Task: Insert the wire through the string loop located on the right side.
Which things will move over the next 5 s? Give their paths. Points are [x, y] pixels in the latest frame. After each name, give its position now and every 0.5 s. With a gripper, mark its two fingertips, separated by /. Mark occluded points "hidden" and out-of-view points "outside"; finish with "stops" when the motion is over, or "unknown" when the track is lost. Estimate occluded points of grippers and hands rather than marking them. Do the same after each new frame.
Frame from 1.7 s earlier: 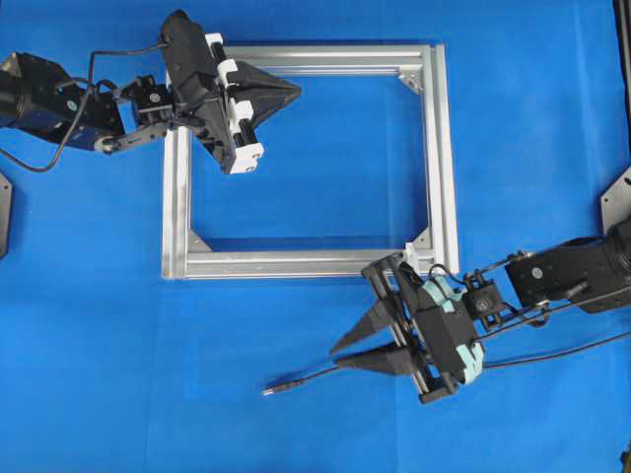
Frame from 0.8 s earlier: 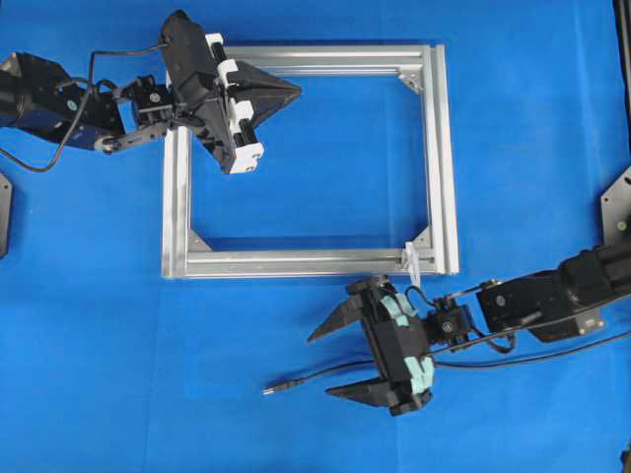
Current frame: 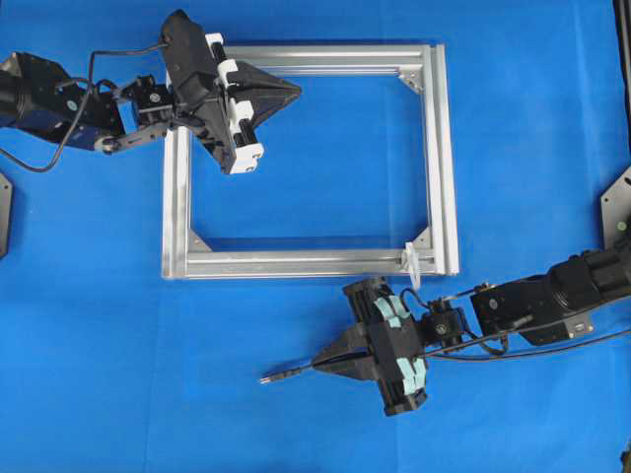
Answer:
black wire with plug: [442, 357] [442, 357] [446, 356] [446, 356] [455, 351] [477, 342] [523, 311] [525, 281] [525, 256] [525, 247] [525, 247]
robot's right gripper: [308, 368]/[308, 366] [309, 368]/[309, 366] [318, 369]/[318, 367] [319, 369]/[318, 367] [319, 369]/[318, 367] [386, 356]/[385, 354] [477, 323]/[476, 321] [490, 310]/[490, 309] [479, 254]/[478, 252] stops

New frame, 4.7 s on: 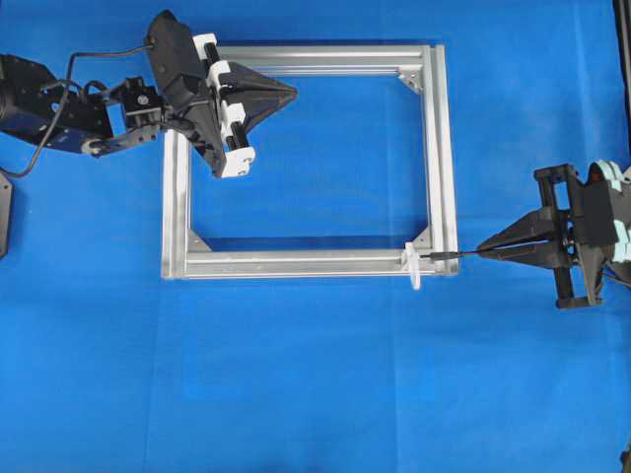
black wire with plug: [525, 247] [525, 247] [524, 248] [518, 252] [497, 269] [493, 277] stops
robot's left gripper: [289, 94]/[291, 98] [289, 94]/[291, 98] [289, 95]/[291, 99] [290, 97]/[291, 101] [291, 99]/[293, 103] [296, 120]/[297, 125] [289, 260]/[289, 264] [285, 290]/[284, 295] [370, 283]/[370, 287] [379, 278]/[379, 285] [377, 248]/[374, 313]
robot's right gripper: [478, 253]/[478, 252] [478, 253]/[478, 252] [478, 253]/[478, 252] [469, 255]/[469, 253] [404, 266]/[404, 265] [398, 268]/[398, 266] stops

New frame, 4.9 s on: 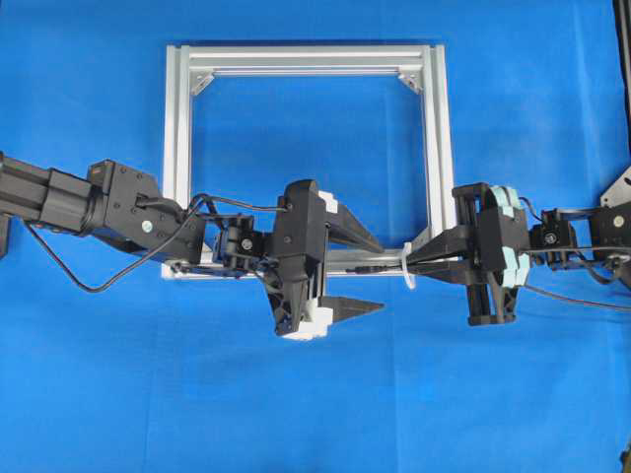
black wire with plug: [490, 277] [490, 277] [490, 277] [490, 277] [490, 277] [490, 278] [490, 278] [490, 277] [460, 278] [426, 278] [391, 277]
robot's left gripper: [377, 248]/[375, 315] [373, 250]/[372, 313] [372, 252]/[371, 313] [373, 250]/[372, 311] [374, 251]/[374, 306] [373, 271]/[373, 280] [373, 270]/[373, 280] [373, 270]/[373, 279] [340, 263]/[340, 273] [225, 243]/[224, 253] [165, 240]/[164, 250]
robot's right gripper: [398, 268]/[398, 267] [398, 268]/[398, 267] [398, 268]/[398, 267] [398, 268]/[398, 267] [398, 268]/[398, 266] [398, 268]/[398, 267] [398, 269]/[398, 266] [410, 293]/[406, 237] [431, 291]/[426, 225] stops

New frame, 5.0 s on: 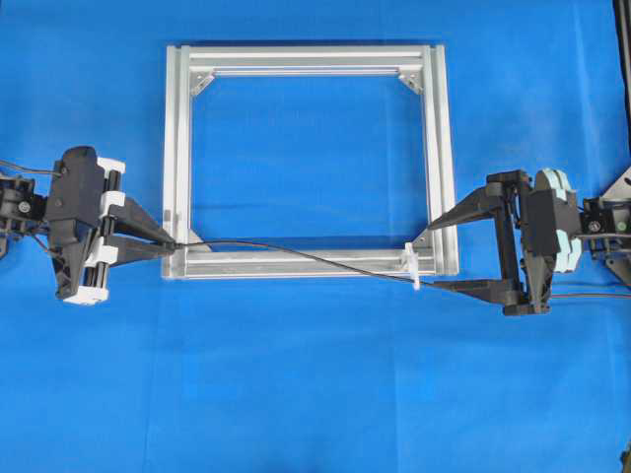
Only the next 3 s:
black wire with plug: [390, 277] [395, 274] [401, 271] [406, 268] stops
robot's left gripper: [165, 241]/[164, 251] [171, 245]/[170, 255] [164, 222]/[157, 279] [174, 224]/[167, 274] [178, 218]/[169, 271] stops

